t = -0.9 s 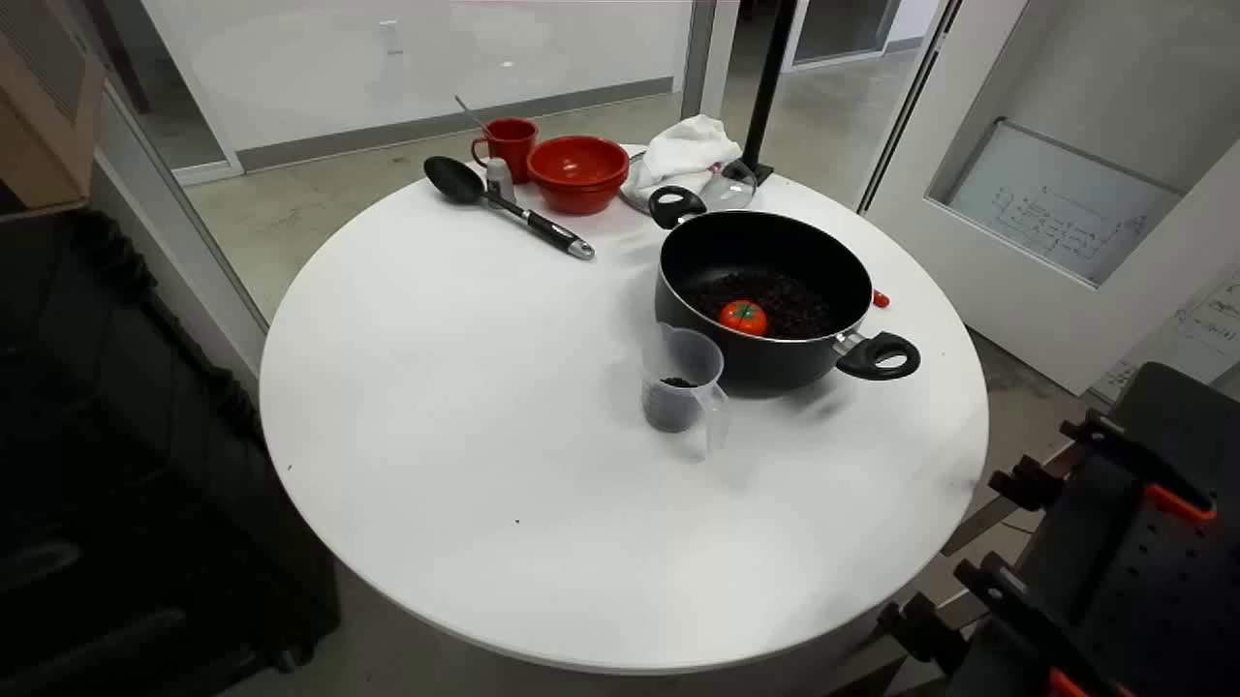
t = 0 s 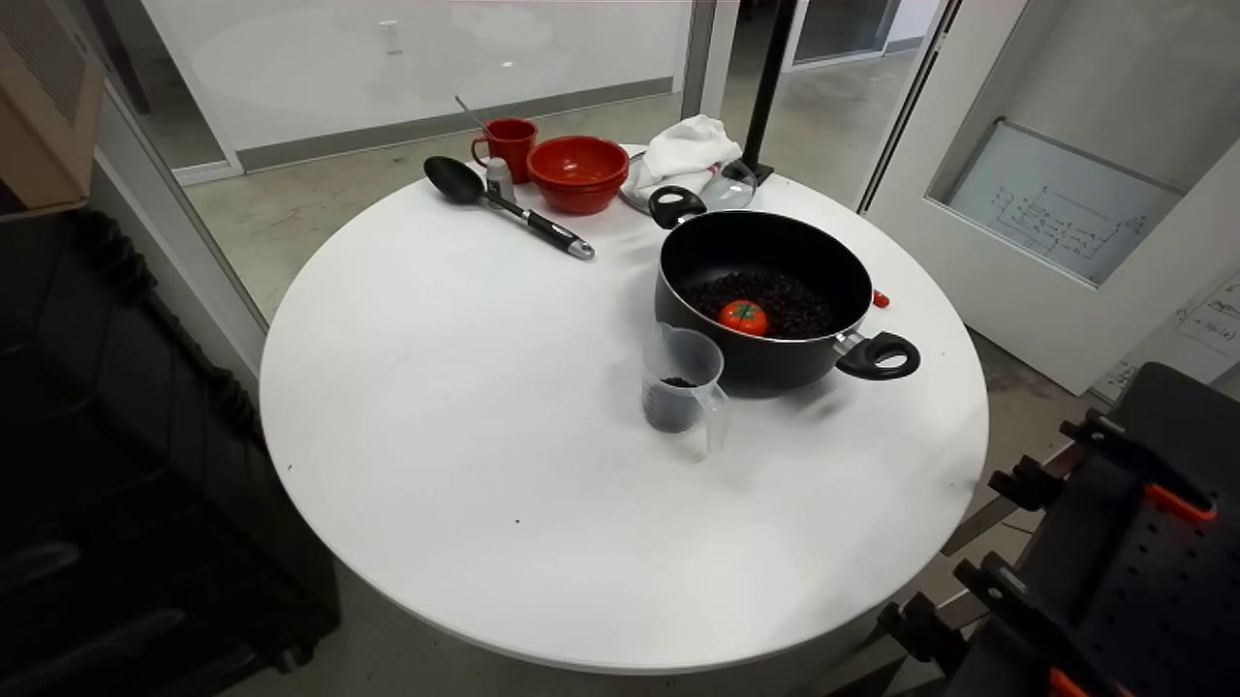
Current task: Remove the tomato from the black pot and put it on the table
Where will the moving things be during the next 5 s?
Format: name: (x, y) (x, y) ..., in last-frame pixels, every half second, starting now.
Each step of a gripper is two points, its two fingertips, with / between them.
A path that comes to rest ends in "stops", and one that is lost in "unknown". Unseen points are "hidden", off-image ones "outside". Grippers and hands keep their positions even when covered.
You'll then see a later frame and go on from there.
red tomato: (742, 321) (742, 321) (742, 321) (742, 321) (742, 321) (742, 321) (742, 321) (742, 321) (746, 320) (739, 306) (719, 277)
gripper: outside outside (788, 15)/(668, 35) (770, 132)/(678, 159) (778, 186)/(698, 211) (804, 226)/(734, 254) (801, 270)/(736, 296) (785, 282)/(722, 303) (776, 303)/(717, 324) (757, 313)/(718, 327) (741, 278)/(699, 292)

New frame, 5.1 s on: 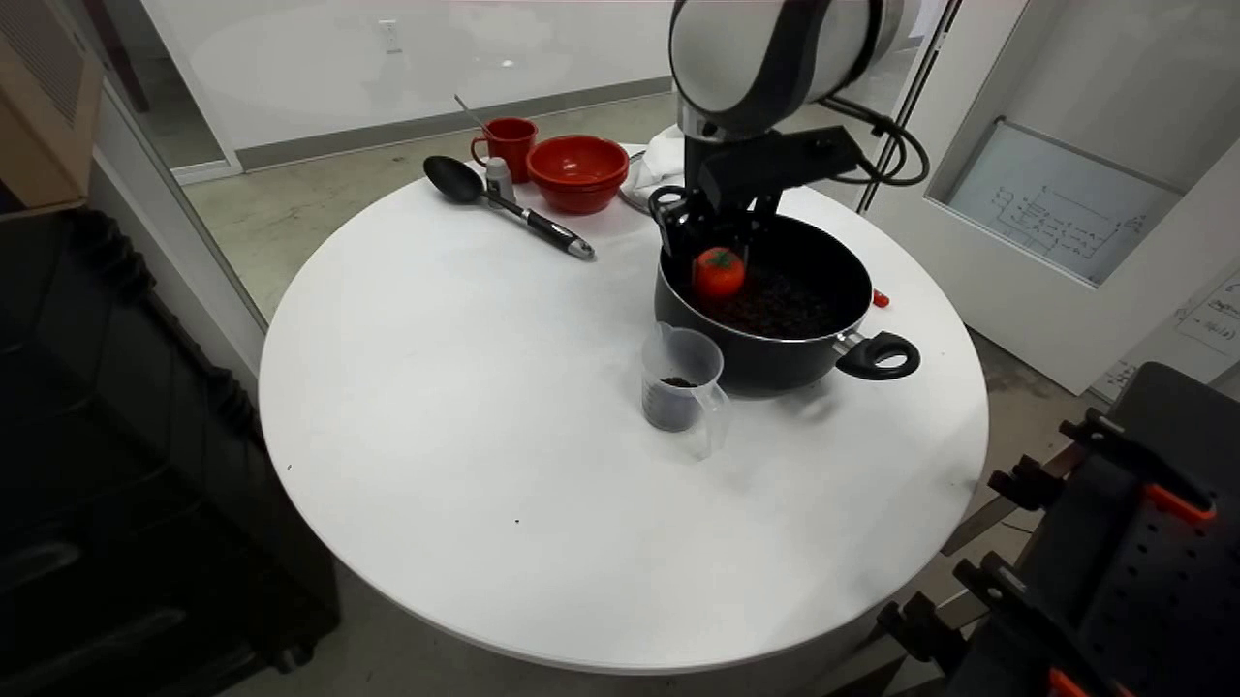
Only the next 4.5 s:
red tomato: (717, 273) (682, 257) (661, 301) (661, 381) (697, 444) (724, 465) (745, 470) (758, 474) stops
gripper: (736, 268)/(693, 281) (696, 206)/(645, 218) (679, 294)/(629, 314) (677, 371)/(626, 400) (702, 417)/(656, 454) (756, 478)/(718, 522) (757, 463)/(721, 503) (773, 450)/(724, 512) (781, 415)/(727, 477) (762, 299)/(690, 350)

